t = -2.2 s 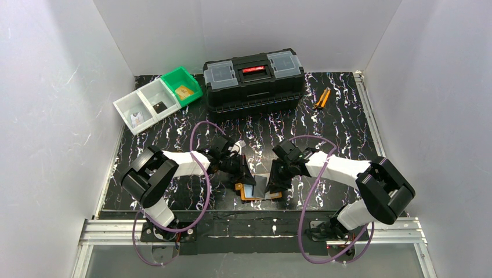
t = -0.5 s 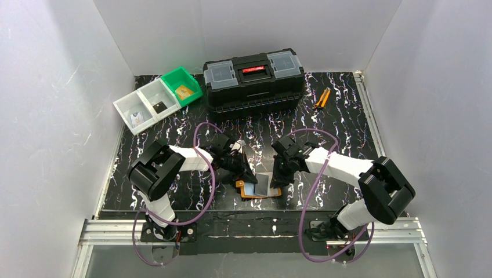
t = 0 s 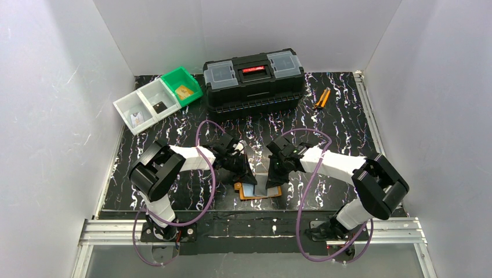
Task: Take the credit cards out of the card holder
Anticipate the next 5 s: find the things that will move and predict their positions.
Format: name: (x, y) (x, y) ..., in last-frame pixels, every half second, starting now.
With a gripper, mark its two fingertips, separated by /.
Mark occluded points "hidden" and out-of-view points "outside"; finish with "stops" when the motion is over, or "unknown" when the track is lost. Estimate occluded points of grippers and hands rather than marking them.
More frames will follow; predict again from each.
black credit card: (261, 185) (261, 185) (260, 185) (258, 186) (258, 186) (257, 186) (252, 185) (249, 186) (250, 185) (253, 185) (255, 185)
robot's left gripper: (256, 184)/(256, 184) (256, 184)/(256, 184) (254, 183)/(254, 183) (252, 184)/(252, 184) (251, 184)/(251, 184) (250, 184)/(250, 184) (244, 182)/(244, 182) (246, 180)/(247, 179) (246, 181)/(249, 180) (249, 183)/(251, 183) (247, 181)/(247, 181)

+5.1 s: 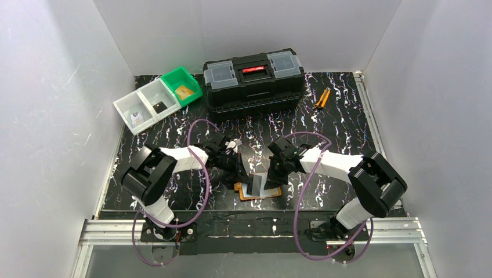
black credit card: (253, 184) (245, 169) (237, 150) hidden hidden hidden hidden hidden hidden (160, 103) (160, 103)
robot's left gripper: (250, 182)/(250, 182) (238, 173)/(238, 173) (238, 160)/(238, 160) (229, 139)/(229, 139) (185, 98)/(185, 98) (160, 91)/(160, 91) (157, 93)/(157, 93) (153, 96)/(154, 95) (153, 96)/(164, 91) (193, 118)/(208, 114) (233, 162)/(248, 164)
robot's right gripper: (266, 188)/(266, 188) (266, 187)/(266, 187) (257, 164)/(269, 167) (250, 157)/(265, 161) (257, 155)/(273, 158) (262, 157)/(279, 159) (261, 160)/(278, 161) (261, 161)/(277, 162) (260, 161)/(278, 162) (269, 165)/(289, 168) (290, 168)/(309, 176)

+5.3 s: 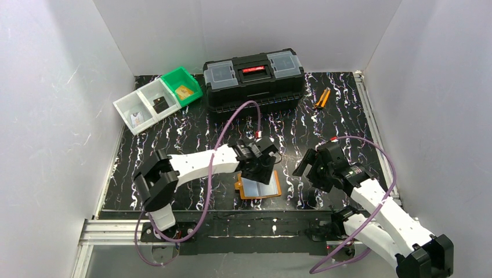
orange card holder: (259, 185) (260, 185) (260, 185) (257, 182) (257, 183) (257, 184) (252, 184) (247, 183) (241, 183) (242, 184) (245, 182)
robot's left gripper: (255, 179)/(266, 182) (261, 183)/(271, 186) (263, 183)/(264, 183) (257, 181)/(257, 181) (258, 181)/(258, 181) (257, 182)/(258, 182) (254, 176)/(255, 176) (239, 180)/(239, 180) (221, 177)/(221, 177) (208, 179)/(208, 179) (220, 182)/(220, 182)
robot's right gripper: (294, 172)/(312, 184) (294, 176)/(312, 187) (291, 176)/(309, 187) (281, 177)/(290, 182) (266, 178)/(271, 180) (267, 181)/(267, 181) (272, 177)/(272, 177) (255, 187)/(255, 187) (246, 179)/(246, 179) stops

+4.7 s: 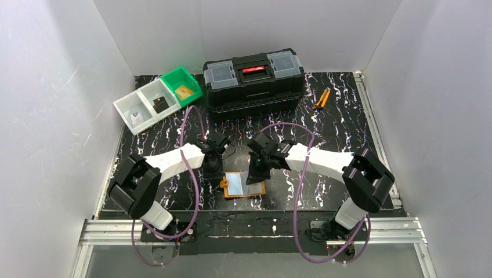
robot's left gripper: (219, 182)/(219, 182) (224, 180)/(224, 180) (219, 179)/(219, 179) (224, 173)/(224, 173) (249, 182)/(255, 183) (249, 182)/(259, 186) (253, 184)/(256, 185) (255, 184)/(255, 184) (256, 184)/(256, 184) (249, 184)/(251, 184) (242, 179)/(242, 179)
robot's right gripper: (247, 183)/(247, 183) (235, 179)/(235, 179) (231, 182)/(236, 182) (230, 174)/(241, 175) (266, 176)/(276, 181) (279, 175)/(290, 180) (278, 178)/(288, 184) (270, 181)/(281, 186) (261, 180)/(267, 182) (259, 179)/(264, 181) (257, 178)/(261, 179)

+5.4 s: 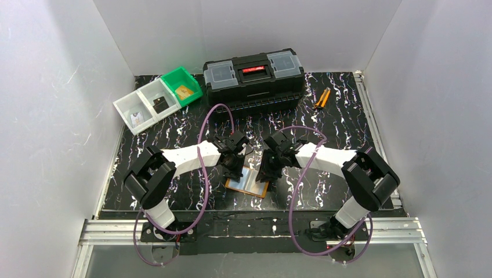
robot's left gripper: (239, 181)/(239, 181) (242, 181)/(242, 181) (241, 185)/(241, 185) (246, 186)/(247, 186) (247, 187)/(247, 187) (248, 186)/(248, 186) (248, 186)/(248, 186) (248, 186)/(248, 186) (248, 186)/(248, 186) (240, 184)/(243, 184) (229, 168)/(235, 169)
robot's right gripper: (256, 179)/(260, 181) (247, 179)/(251, 180) (244, 180)/(247, 181) (244, 180)/(247, 182) (246, 178)/(252, 180) (254, 181)/(260, 183) (253, 181)/(262, 185) (254, 181)/(262, 185) (251, 181)/(255, 183) (254, 181)/(254, 181) (256, 180)/(256, 180)

